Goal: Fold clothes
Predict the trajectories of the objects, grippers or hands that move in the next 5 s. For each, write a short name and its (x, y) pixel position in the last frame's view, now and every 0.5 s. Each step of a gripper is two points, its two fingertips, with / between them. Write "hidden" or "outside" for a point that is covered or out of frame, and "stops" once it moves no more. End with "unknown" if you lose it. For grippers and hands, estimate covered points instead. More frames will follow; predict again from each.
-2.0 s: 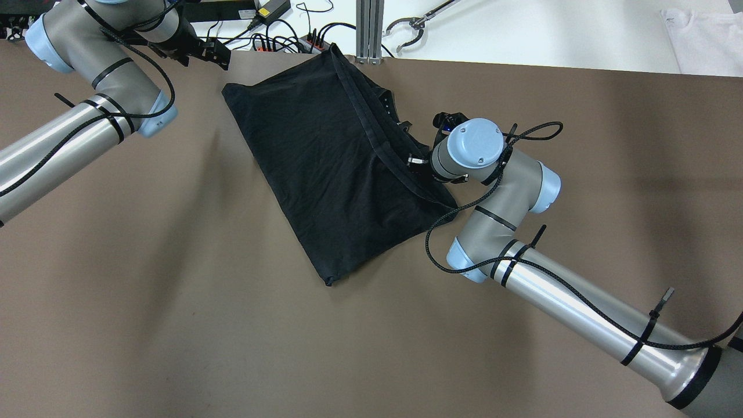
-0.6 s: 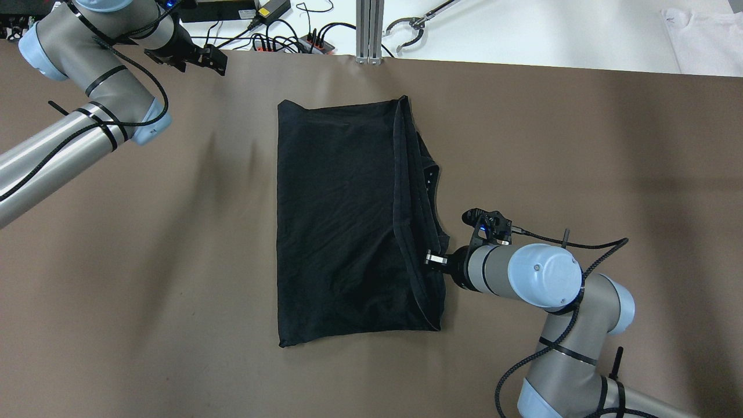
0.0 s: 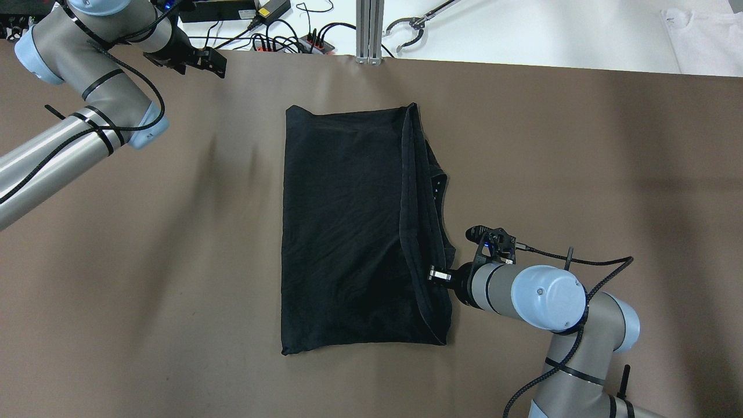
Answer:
black shirt: (363, 229) (363, 229) (363, 229) (363, 229) (363, 229) (363, 229) (363, 229) (363, 229) (363, 229) (366, 232) (375, 242)
robot's left gripper: (187, 72)/(224, 76) (190, 76)/(226, 79) (193, 81)/(229, 84) (193, 82)/(229, 85) (195, 87)/(230, 91) stops
robot's right gripper: (433, 277)/(444, 280) (413, 272)/(451, 277) (392, 291)/(431, 289) (412, 314)/(442, 303) (422, 316)/(442, 308) (425, 313)/(436, 309) (423, 319)/(436, 313) (424, 321)/(437, 315) (427, 317)/(427, 317) (464, 329)/(464, 329) (474, 347)/(479, 346)

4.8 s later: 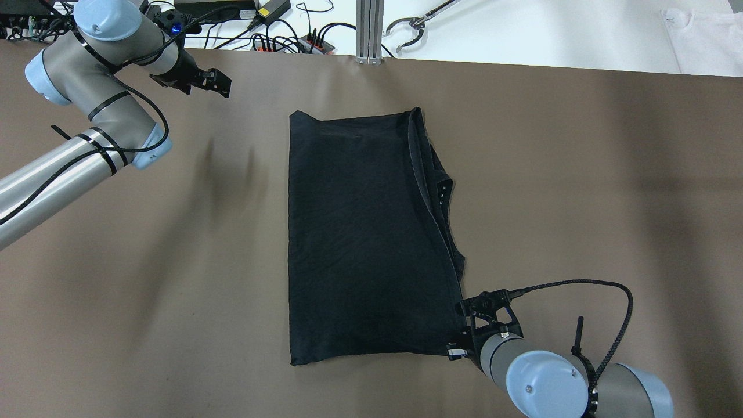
black shirt: (371, 238) (381, 247) stops
robot's left gripper: (192, 91)/(228, 94) (196, 90)/(232, 92) (199, 95)/(235, 96) (200, 96)/(235, 97) (202, 97)/(237, 98) (203, 97)/(238, 98) (202, 100)/(238, 99) (212, 166)/(247, 161) (254, 237)/(289, 227) (283, 262)/(314, 252) (300, 269)/(326, 261)
robot's right gripper: (477, 343)/(479, 342) (446, 343)/(467, 342) (420, 290)/(462, 286) (408, 219)/(447, 212) (427, 193)/(463, 185) (454, 172)/(490, 161) (466, 170)/(502, 160) (439, 157)/(476, 154) (427, 161)/(464, 159) stops

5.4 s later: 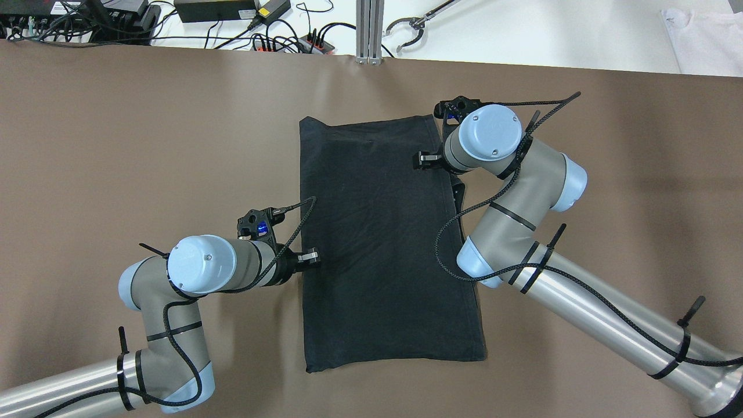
black shirt: (385, 244) (371, 248) (358, 251) (352, 251) stops
robot's left gripper: (307, 266)/(318, 262) (295, 265)/(295, 265) (280, 262)/(281, 261) (275, 256)/(277, 256) (249, 248)/(272, 242) (227, 278)/(261, 260) (229, 340)/(260, 314) (241, 371)/(271, 344) (253, 371)/(282, 345) (261, 362)/(278, 348) (268, 356)/(272, 352)
robot's right gripper: (426, 165)/(464, 163) (426, 168)/(463, 166) (427, 169)/(464, 167) (427, 170)/(464, 168) (417, 176)/(455, 175) (394, 190)/(432, 195) (390, 192)/(428, 198) stops

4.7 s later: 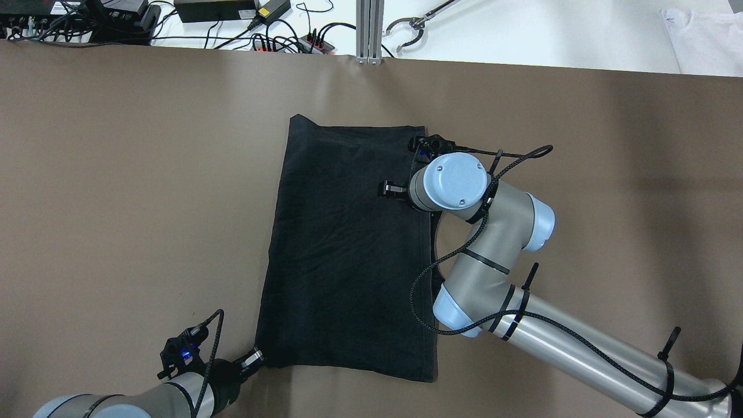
robot's left gripper: (264, 359)/(276, 350) (269, 355)/(271, 354) (270, 355)/(272, 354) (270, 353)/(271, 352) (270, 352)/(271, 351) (272, 352)/(273, 351) (273, 352)/(275, 351) (273, 351)/(275, 350) (273, 348)/(275, 347) (277, 344)/(278, 343) (281, 345)/(282, 344)
robot's right gripper: (392, 194)/(429, 200) (391, 196)/(429, 202) (371, 223)/(406, 237) (377, 268)/(408, 291) (393, 308)/(423, 333) (391, 329)/(423, 354) (393, 331)/(424, 355) (399, 320)/(423, 340) (407, 323)/(412, 327) (403, 320)/(406, 324) (394, 328)/(398, 332)

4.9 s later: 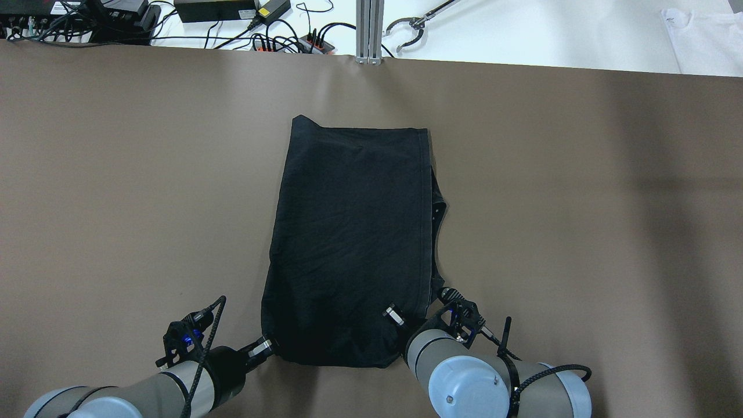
black shirt: (353, 247) (354, 274) (361, 242) (363, 224) (368, 218) (368, 215) (366, 206) (365, 200) stops
robot's left gripper: (283, 344)/(284, 343) (280, 313)/(281, 311) (282, 234)/(284, 233) (287, 182)/(289, 181) (307, 157)/(308, 156) (301, 156)/(303, 155) (290, 142)/(310, 135) (266, 135)/(310, 117) (257, 138)/(301, 121) (177, 129)/(223, 123) outside/(55, 108)
robot's right gripper: (396, 323)/(400, 327) (395, 331)/(400, 335) (422, 273)/(426, 277) (425, 226)/(429, 230) (419, 190)/(423, 194) (415, 170)/(419, 174) (401, 152)/(429, 172) (371, 166)/(404, 190) (372, 169)/(408, 189) (434, 155)/(473, 159) (576, 142)/(620, 129)

